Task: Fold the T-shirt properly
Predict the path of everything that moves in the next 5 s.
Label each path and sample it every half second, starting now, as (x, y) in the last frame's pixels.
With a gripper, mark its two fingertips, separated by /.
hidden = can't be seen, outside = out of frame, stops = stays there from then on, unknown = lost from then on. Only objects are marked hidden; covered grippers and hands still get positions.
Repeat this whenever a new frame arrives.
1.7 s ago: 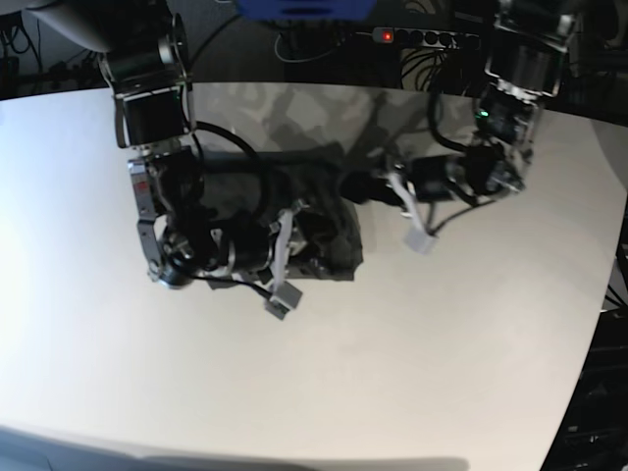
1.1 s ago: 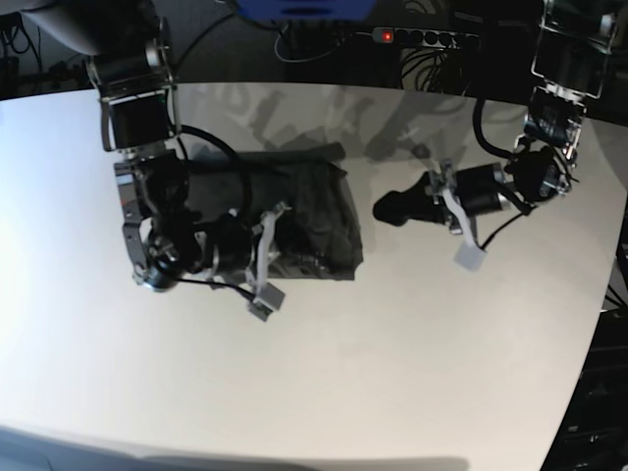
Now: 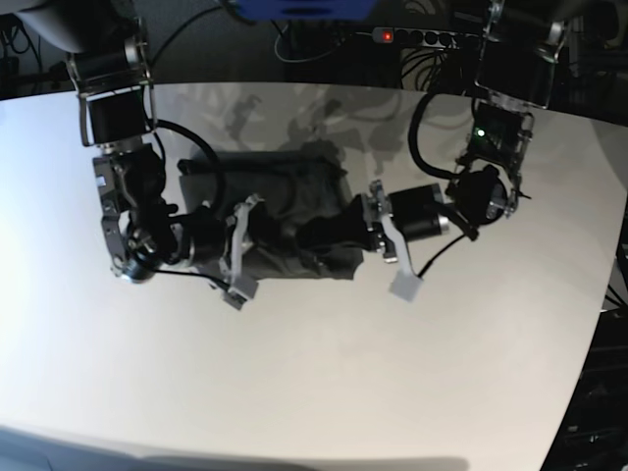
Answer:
dark grey T-shirt: (272, 218) (272, 218) (272, 218) (272, 218) (272, 218) (271, 217) (269, 216) (266, 214) (267, 207) (272, 196) (264, 196)
robot's left gripper: (306, 243)/(305, 242) (294, 215)/(293, 215) (309, 210)/(308, 210) (308, 206)/(307, 206) (308, 201)/(307, 200) (311, 199)/(310, 198) (324, 198)/(322, 198) (336, 212)/(335, 212) (330, 239)/(329, 239) (311, 264)/(310, 263) (336, 216)/(335, 216)
robot's right gripper: (277, 231)/(276, 231) (276, 231)/(276, 231) (276, 236)/(275, 236) (270, 266)/(270, 266) (254, 280)/(253, 281) (245, 271)/(245, 272) (230, 258)/(230, 258) (224, 247)/(224, 248) (229, 225)/(229, 225) (237, 204)/(236, 205) (224, 217)/(223, 217)

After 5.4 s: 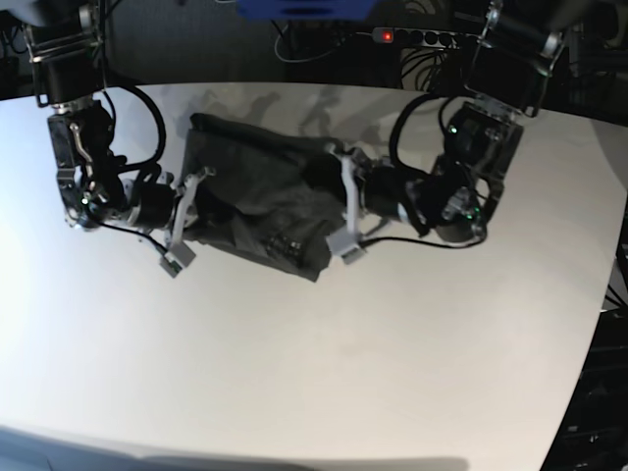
dark grey T-shirt: (264, 196) (264, 196) (264, 197) (265, 203) (260, 211) (249, 215) (237, 216) (225, 217) (219, 217) (215, 219) (211, 223)
robot's left gripper: (308, 177)/(307, 176) (307, 166)/(306, 165) (310, 145)/(309, 144) (301, 171)/(300, 170) (319, 201)/(318, 200) (307, 220)/(306, 219) (306, 241)/(304, 240) (298, 248)/(297, 248) (299, 249)/(298, 248) (294, 259)/(293, 259) (272, 275)/(271, 274)
robot's right gripper: (228, 216)/(228, 217) (229, 219)/(228, 220) (228, 219)/(228, 220) (232, 220)/(232, 220) (228, 216)/(227, 216) (226, 201)/(225, 201) (210, 196)/(209, 196) (188, 202)/(188, 202) (167, 236)/(166, 237) (181, 250)/(180, 250) (181, 247)/(181, 247)

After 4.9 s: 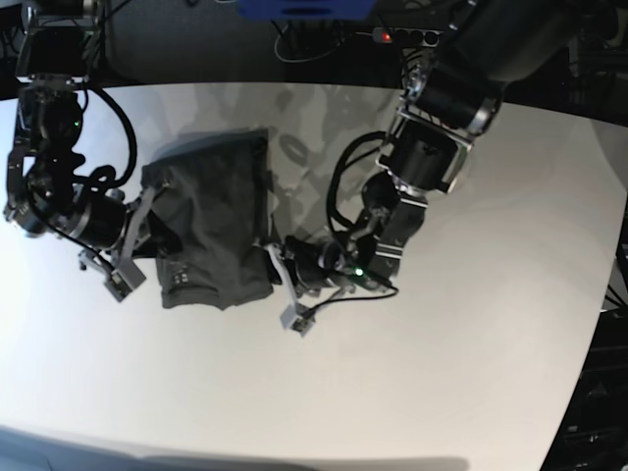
dark grey T-shirt: (211, 223) (209, 223) (209, 223) (209, 223) (209, 223) (209, 223) (209, 223) (209, 223) (209, 223) (210, 226) (208, 236)
robot's left gripper: (274, 274)/(273, 273) (272, 274)/(271, 274) (277, 287)/(275, 286) (269, 323)/(267, 322) (259, 328)/(258, 328) (276, 320)/(274, 319) (327, 306)/(325, 305) (379, 236)/(377, 236) (384, 214)/(383, 213) (383, 207)/(382, 206) (382, 208)/(381, 207)
robot's right gripper: (181, 247)/(181, 247) (182, 247)/(182, 248) (183, 247)/(182, 248) (187, 236)/(186, 237) (187, 237)/(186, 237) (191, 264)/(191, 265) (219, 258)/(218, 258) (218, 260)/(218, 260) (213, 253)/(213, 254) (218, 253)/(218, 253) (209, 267)/(209, 268)

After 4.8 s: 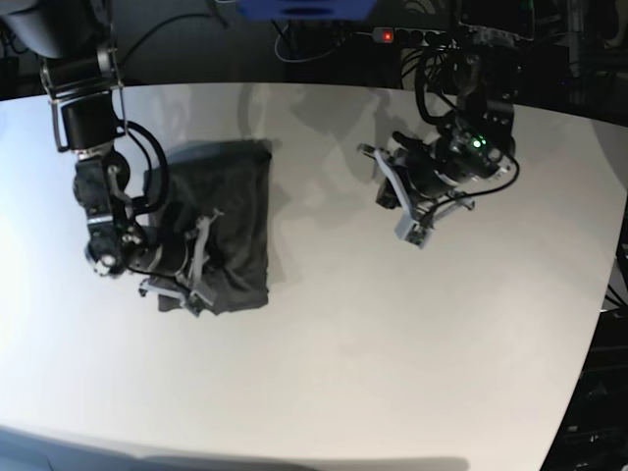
robot's right gripper: (218, 259)/(217, 259) (204, 268)/(204, 269) (205, 268)/(204, 269) (207, 266)/(206, 267) (213, 262)/(213, 263) (223, 256)/(223, 257) (233, 252)/(233, 252) (233, 253)/(233, 253) (225, 260)/(225, 261) (224, 261)/(223, 261) (207, 262)/(206, 263)

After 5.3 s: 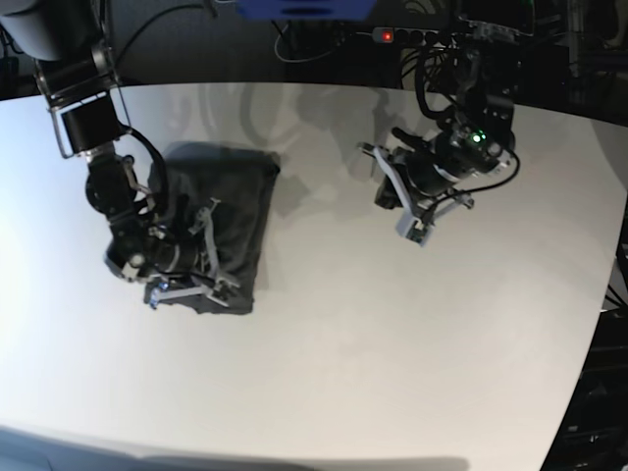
robot's left gripper: (382, 204)/(380, 203) (382, 204)/(380, 203) (382, 205)/(380, 204) (381, 204)/(380, 203) (385, 200)/(383, 199) (385, 200)/(384, 199) (386, 199)/(385, 198) (386, 198)/(385, 198) (390, 193)/(389, 192) (410, 153)/(408, 153) (412, 101)/(411, 100)
robot's right gripper: (218, 255)/(217, 255) (230, 253)/(229, 254) (216, 267)/(215, 268) (177, 287)/(177, 288) (144, 231)/(143, 231) (161, 216)/(160, 216) (162, 205)/(161, 205) (164, 187)/(163, 187) (121, 190)/(120, 191) (95, 130)/(94, 131) (109, 93)/(108, 94)

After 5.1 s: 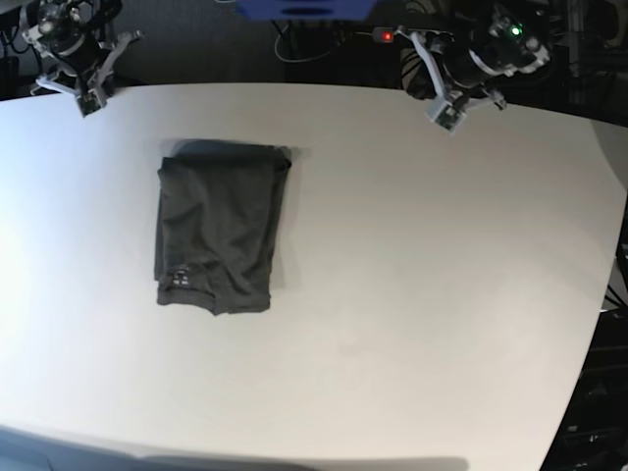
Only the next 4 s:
robot's left gripper: (410, 93)/(409, 92) (406, 42)/(405, 41) outside (394, 10)/(392, 9) (386, 17)/(385, 17) (384, 25)/(383, 25) (408, 25)/(407, 24) (422, 37)/(421, 37) (420, 39)/(418, 38)
robot's right gripper: (111, 90)/(111, 91) (107, 56)/(106, 56) (126, 29)/(126, 29) (145, 24)/(144, 24) (179, 22)/(178, 22) (203, 9)/(203, 9) (197, 18)/(196, 18) (193, 30)/(192, 30) (188, 40)/(188, 40)

